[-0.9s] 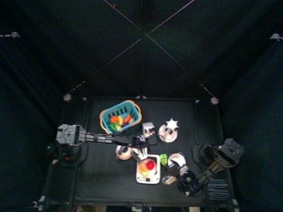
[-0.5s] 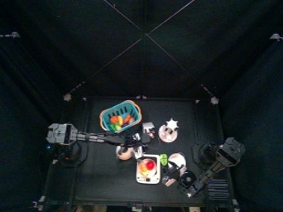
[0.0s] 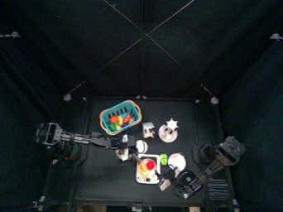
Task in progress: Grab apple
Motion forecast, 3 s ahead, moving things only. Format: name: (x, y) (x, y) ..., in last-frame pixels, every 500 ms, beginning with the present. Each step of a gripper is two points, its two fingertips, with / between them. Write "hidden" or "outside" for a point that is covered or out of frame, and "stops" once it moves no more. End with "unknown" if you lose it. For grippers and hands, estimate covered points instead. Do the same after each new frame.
robot's left gripper: (138, 149)/(138, 155) (129, 149)/(128, 156) stops
robot's right gripper: (154, 172)/(161, 165) (148, 169)/(155, 164) (148, 170)/(155, 165) (146, 169)/(155, 164) (146, 167)/(154, 162) stops

